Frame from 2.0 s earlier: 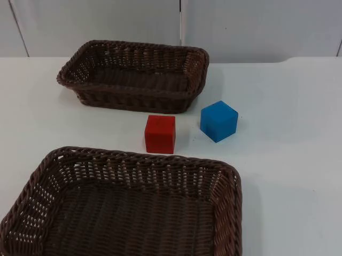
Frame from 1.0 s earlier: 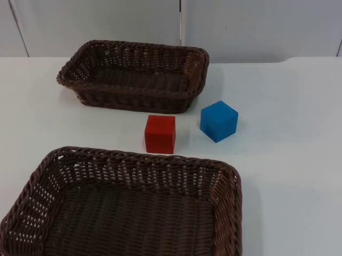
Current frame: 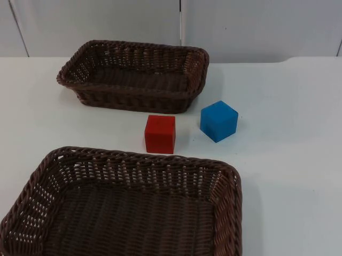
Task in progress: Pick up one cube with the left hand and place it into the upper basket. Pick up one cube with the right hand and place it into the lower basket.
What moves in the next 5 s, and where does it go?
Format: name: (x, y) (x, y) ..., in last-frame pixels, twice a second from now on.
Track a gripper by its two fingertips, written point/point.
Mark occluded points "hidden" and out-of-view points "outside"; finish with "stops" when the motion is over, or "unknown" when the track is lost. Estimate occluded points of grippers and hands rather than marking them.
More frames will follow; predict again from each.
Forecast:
left gripper: outside outside outside outside outside outside (66, 14)/(59, 0) (107, 13)/(95, 0) (175, 50)/(155, 26) (204, 75)/(179, 48) (222, 96)/(193, 66)

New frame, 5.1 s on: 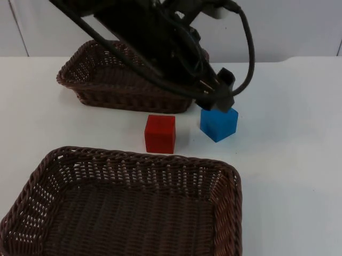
blue cube: (219, 121) (219, 121) (219, 121) (219, 121) (219, 121) (219, 121) (221, 120) (233, 105) (251, 58) (255, 36) (239, 32)
left gripper: (226, 100)/(196, 69) (236, 113)/(205, 82) (246, 125)/(213, 94) (238, 131)/(207, 101) (235, 138)/(205, 108) (239, 134)/(207, 105) (237, 135)/(208, 109) (241, 115)/(223, 97) (259, 66)/(242, 49) (262, 42)/(247, 26) (246, 39)/(232, 22)

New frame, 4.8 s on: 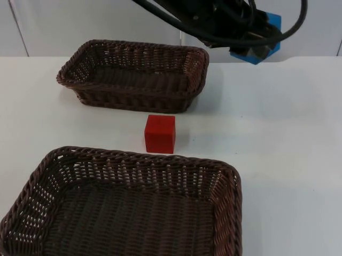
blue cube: (255, 37) (214, 25) (130, 13) (128, 15) (133, 18) (137, 42) (139, 66) (140, 74) stops
left gripper: (262, 44)/(247, 27) (221, 33)/(208, 15) (133, 21)/(130, 4) (131, 23)/(128, 6) (137, 25)/(134, 9) (141, 50)/(138, 34) (142, 73)/(140, 58) (149, 75)/(144, 53) outside outside outside

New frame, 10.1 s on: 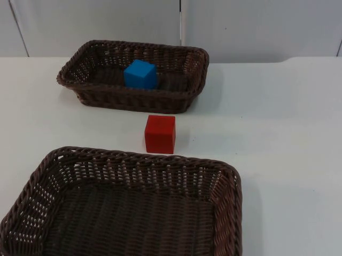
right gripper: outside outside outside outside outside outside (193, 111)/(254, 109) (150, 106)/(215, 101) (139, 124)/(200, 126) (131, 139)/(189, 143) (144, 134)/(174, 135)

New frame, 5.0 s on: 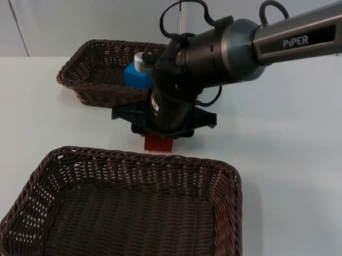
red cube: (159, 132) (155, 71) (159, 71) (152, 96) (108, 132) (100, 164) (120, 191) (138, 194) (144, 214) stops
right gripper: (144, 134)/(174, 135) (136, 73)/(173, 74) (141, 77)/(177, 67) (133, 106)/(169, 88) (87, 144)/(127, 119) (81, 178)/(119, 151) (107, 207)/(136, 178) (128, 210)/(154, 181) (135, 229)/(158, 202) (127, 239)/(173, 189) (107, 147)/(167, 102)

